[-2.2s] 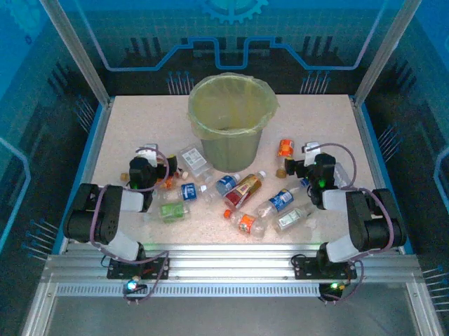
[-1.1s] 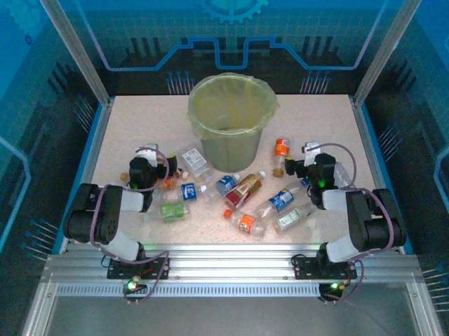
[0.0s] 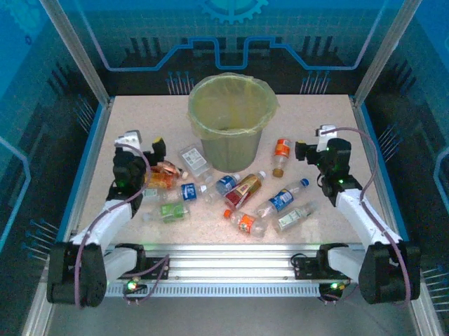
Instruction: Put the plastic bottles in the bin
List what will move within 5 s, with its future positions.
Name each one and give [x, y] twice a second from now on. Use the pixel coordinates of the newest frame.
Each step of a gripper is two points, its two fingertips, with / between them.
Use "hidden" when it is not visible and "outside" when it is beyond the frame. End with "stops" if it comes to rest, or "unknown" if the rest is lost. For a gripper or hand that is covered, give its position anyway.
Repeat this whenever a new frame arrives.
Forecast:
clear bottle with green label: [168, 213] [168, 213] [168, 213] [168, 213] [168, 213] [168, 213] [168, 212] [169, 219] [167, 223] [168, 195] [171, 148]
robot's left gripper: [132, 142]/[157, 138] [123, 146]/[146, 134] [134, 192]/[149, 171] [149, 225]/[163, 202] [159, 226]/[171, 204] [160, 225]/[171, 202] [162, 222]/[172, 204] [163, 228]/[173, 209] [163, 227]/[170, 214] [163, 214]/[169, 202] [166, 163]/[175, 154]
robot's right gripper: [302, 142]/[328, 140] [313, 149]/[340, 153] [318, 150]/[347, 156] [321, 148]/[349, 156] [322, 150]/[350, 157] [324, 149]/[352, 157] [325, 150]/[353, 159] [328, 153]/[355, 163] [330, 153]/[358, 164] [331, 150]/[359, 161] [329, 150]/[357, 161]

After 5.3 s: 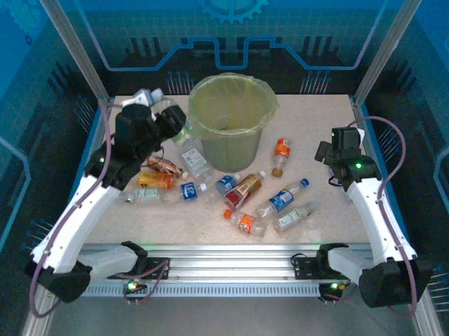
clear bottle with green label: [173, 120] [198, 97] [224, 73] [230, 76] [233, 90] hidden hidden hidden [228, 141] stops
robot's left gripper: [169, 118]/[180, 111] [201, 68]/[214, 67] [223, 62]/[235, 65] [225, 75]/[237, 79] [234, 92]/[245, 98] [235, 103]/[245, 108] [230, 102]/[250, 113] [223, 94]/[245, 103] [204, 88]/[229, 95] [185, 108]/[211, 109] [175, 126]/[200, 122]
robot's right gripper: [327, 151]/[355, 160] [324, 153]/[352, 160] [319, 155]/[346, 162] [318, 159]/[345, 166] [326, 162]/[351, 172] [341, 165]/[363, 179] [336, 167]/[357, 181] [333, 168]/[354, 182] [327, 173]/[348, 185] [323, 179]/[342, 187] [325, 182]/[336, 185]

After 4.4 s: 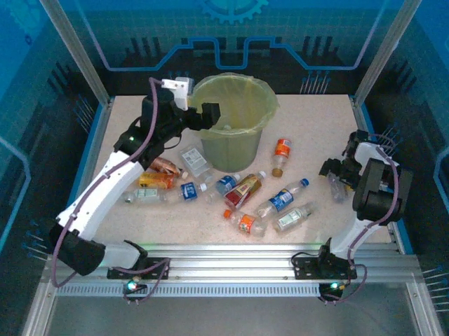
clear unlabeled bottle with white cap: [336, 180] [335, 179] [335, 160] [321, 113] [293, 72] [259, 62] [235, 67] [226, 75] [222, 85] [222, 97] [221, 105]
robot's left gripper: [190, 102]/[216, 105] [176, 122]/[201, 119] [169, 131]/[194, 126] [163, 132]/[188, 126] [162, 134]/[186, 128] stops
robot's right gripper: [324, 177]/[344, 187] [326, 182]/[338, 187] [326, 170]/[336, 173] [315, 121]/[326, 123] [285, 75]/[298, 74] [246, 63]/[257, 59] [224, 73]/[235, 67] [218, 83]/[227, 77] [215, 91]/[224, 86] [217, 109]/[226, 103] [218, 111]/[226, 106]

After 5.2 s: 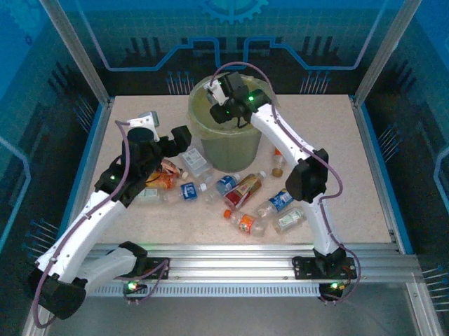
robot's right gripper: [216, 114]/[226, 107] [212, 114]/[228, 102] [210, 103]/[232, 88] [227, 77]/[256, 64] [264, 115]/[296, 108] [293, 157]/[324, 159] [291, 202]/[316, 210] [289, 214]/[311, 225] [284, 211]/[305, 224] [287, 216]/[305, 227] [291, 217]/[307, 226]

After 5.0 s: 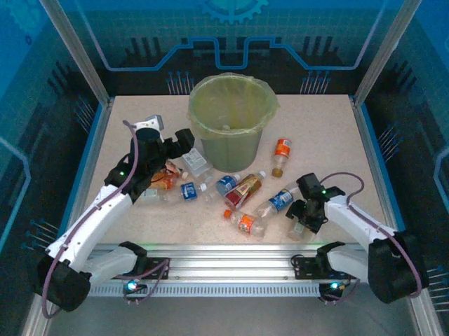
clear bottle with white label: [302, 219] [310, 201] [316, 169] [299, 116] [276, 94] [254, 94] [232, 94] [225, 97] [228, 104] [230, 117] [229, 128]
robot's left gripper: [165, 141]/[188, 133] [165, 141]/[188, 133] [163, 142]/[186, 132] [160, 145]/[181, 134] [158, 151]/[178, 140] [157, 152]/[178, 141] [155, 156]/[175, 144] [152, 158]/[173, 146] [147, 164]/[167, 150] [145, 174]/[163, 157] [145, 181]/[162, 163]
robot's right gripper: [291, 217]/[307, 226] [301, 205]/[313, 212] [310, 165]/[323, 172] [293, 119]/[308, 123] [255, 76]/[270, 75] [220, 82]/[233, 79] [215, 95]/[227, 91] [214, 104]/[226, 99] [219, 112]/[230, 106] [223, 118]/[238, 109] [219, 116]/[239, 104]

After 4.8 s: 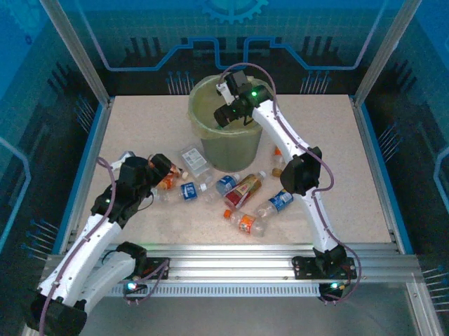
clear bottle with white label: [229, 127] [230, 131] [230, 134] stops
clear bottle with pale green label: [143, 196] [143, 196] [143, 196] [143, 196] [143, 196] [143, 196] [143, 196] [142, 197] [139, 200] [134, 200] [124, 198]
robot's left gripper: [146, 179]/[163, 161] [143, 188]/[160, 169] [142, 196]/[158, 176] [135, 206]/[146, 183] [129, 212]/[138, 187] [132, 213]/[139, 188] [136, 210]/[142, 186] [139, 210]/[145, 186] [139, 211]/[142, 193] [138, 209]/[138, 193] [122, 202]/[124, 187]
robot's right gripper: [221, 119]/[239, 108] [220, 95]/[243, 83] [239, 94]/[266, 85] [267, 108]/[297, 103] [297, 119]/[326, 124] [297, 129]/[326, 135] [298, 131]/[326, 137] [297, 131]/[325, 137] [297, 130]/[325, 136] [301, 113]/[331, 118] [300, 113]/[329, 118]

